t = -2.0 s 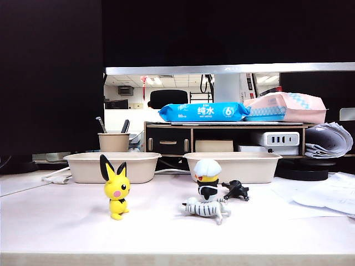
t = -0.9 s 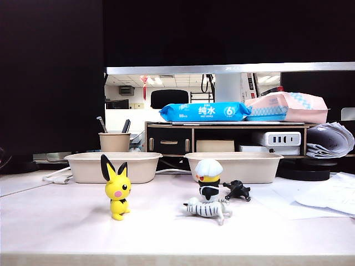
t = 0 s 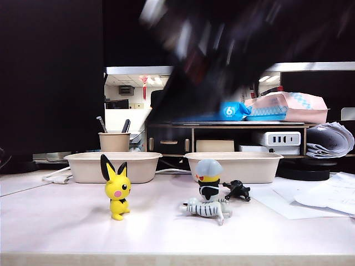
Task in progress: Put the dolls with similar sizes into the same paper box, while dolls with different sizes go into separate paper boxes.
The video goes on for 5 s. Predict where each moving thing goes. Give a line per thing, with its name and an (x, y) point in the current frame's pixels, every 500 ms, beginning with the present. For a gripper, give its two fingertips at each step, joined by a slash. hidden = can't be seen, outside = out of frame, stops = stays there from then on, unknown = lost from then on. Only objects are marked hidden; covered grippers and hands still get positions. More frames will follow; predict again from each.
yellow Pichu doll: (116, 190) (116, 190) (117, 189) (120, 182) (103, 121) (101, 128) (111, 165) hidden hidden hidden hidden
robot's left gripper: outside outside outside outside outside outside outside (4, 166)/(4, 166) stops
robot's right gripper: (144, 133)/(152, 135) (88, 186)/(133, 170) (86, 203)/(134, 185) (113, 206)/(131, 199) (84, 106)/(101, 106) (87, 132)/(104, 131) (96, 115)/(125, 118) (147, 127)/(179, 125) (184, 179)/(223, 172) (195, 189)/(233, 182) (200, 183)/(219, 180)

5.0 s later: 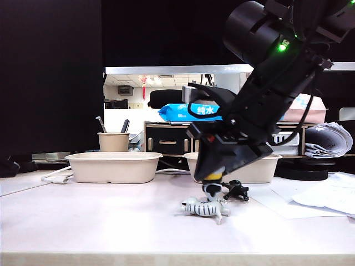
duck doll with white helmet: (212, 179) (156, 99) (106, 124) hidden hidden hidden hidden hidden hidden hidden hidden
white striped tiger toy: (206, 209) (206, 209) (206, 209) (206, 209) (206, 209) (206, 209) (206, 209) (206, 208) (202, 200) (189, 156) (211, 111)
robot's left gripper: (4, 165)/(4, 165) outside outside outside (2, 164)/(2, 164) (14, 178)/(14, 178) (15, 178)/(15, 178) (15, 178)/(15, 178) (15, 178)/(15, 178) (19, 141)/(19, 141) (6, 89)/(6, 89)
robot's right gripper: (200, 182)/(218, 180) (144, 99)/(161, 103) (90, 131)/(106, 134) (84, 129)/(106, 134) (116, 100)/(140, 103) (189, 156)/(211, 159) (194, 207)/(215, 198) (196, 226)/(216, 213) (202, 221)/(209, 216) (182, 161)/(189, 159) (207, 121)/(214, 121)

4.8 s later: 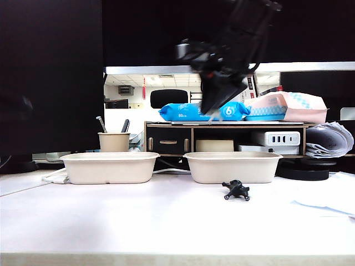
black animal toy: (236, 190) (236, 190) (236, 190) (236, 190) (236, 190) (236, 190) (231, 190) (223, 188) (215, 152) (229, 135) hidden
robot's left gripper: (14, 103)/(14, 103) (1, 90)/(1, 90) (2, 177)/(2, 177) (10, 179)/(10, 179) (10, 179)/(10, 179) (15, 181)/(15, 181) (16, 176)/(16, 176) (16, 176)/(16, 176) (20, 128)/(20, 128) (6, 67)/(6, 67) outside
robot's right gripper: (202, 117)/(209, 116) (201, 147)/(215, 145) (225, 126)/(242, 127) (236, 157)/(259, 158) (218, 172)/(242, 171) (225, 173)/(251, 171) (220, 197)/(247, 194) (221, 200)/(233, 198) (216, 177)/(226, 176) (223, 138)/(232, 138) (232, 157)/(256, 157)

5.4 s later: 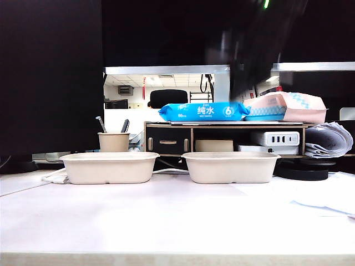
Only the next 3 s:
robot's right gripper: (234, 119)/(235, 119) outside outside outside outside outside outside

